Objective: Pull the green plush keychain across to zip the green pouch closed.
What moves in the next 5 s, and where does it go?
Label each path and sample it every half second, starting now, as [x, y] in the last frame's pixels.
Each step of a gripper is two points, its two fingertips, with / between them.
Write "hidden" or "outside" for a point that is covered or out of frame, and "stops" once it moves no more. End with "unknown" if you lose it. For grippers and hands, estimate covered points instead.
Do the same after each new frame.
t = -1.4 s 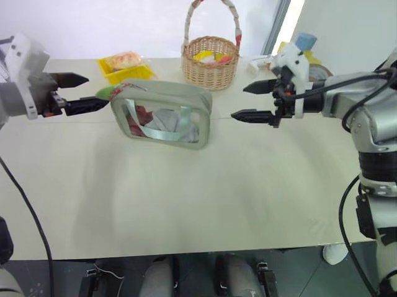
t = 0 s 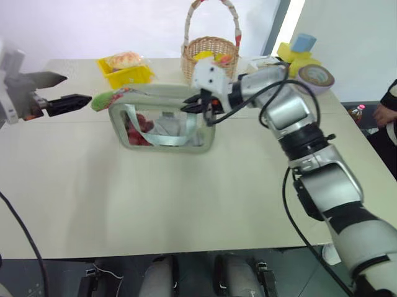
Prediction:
green zippered pouch: [162, 119] [166, 127] [167, 132] [167, 137] [164, 137] [160, 137] [159, 137] [161, 136] [163, 136] stops
green plush keychain: [105, 100] [107, 109] [108, 119] [108, 129] [124, 119] [145, 103] [157, 106] [155, 106] [153, 106] [147, 104] [147, 105]
left gripper: [68, 78]/[92, 98] [71, 90]/[94, 110] [79, 106]/[101, 126] [88, 122]/[107, 143] [114, 115]/[126, 129] [142, 100]/[145, 104] [157, 105]/[158, 108] [155, 107]/[156, 109] [153, 108]/[154, 110] [139, 101]/[149, 124] [121, 120]/[132, 140]
right gripper: [183, 102]/[180, 110] [193, 109]/[190, 117] [198, 118]/[195, 125] [203, 127]/[201, 134] [199, 128]/[197, 134] [194, 126]/[193, 133] [194, 126]/[192, 132] [196, 126]/[194, 132] [198, 127]/[196, 133] stops

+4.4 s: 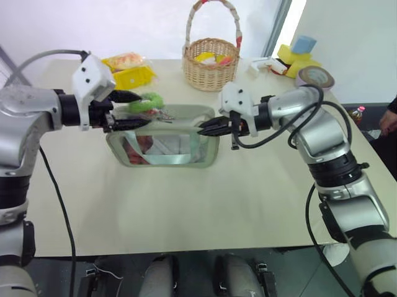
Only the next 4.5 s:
green plush keychain: [147, 104] [147, 105] [147, 106] [146, 109] [146, 109] [147, 109] [179, 105] [232, 98] [237, 124] [226, 143]
left gripper: [143, 98]/[152, 121] [124, 116]/[135, 137] [117, 131]/[125, 143] [122, 137]/[123, 139] [122, 137]/[123, 139] [123, 137]/[123, 139] [123, 136]/[124, 138] [124, 135]/[125, 137] [125, 134]/[126, 137] [122, 127]/[131, 143]
right gripper: [198, 126]/[197, 132] [199, 124]/[197, 131] [199, 124]/[198, 130] [196, 103]/[193, 116] [171, 74]/[165, 90] [157, 95]/[153, 103] [183, 100]/[181, 104] [238, 95]/[236, 98] [239, 122]/[237, 124] [236, 129]/[223, 134]

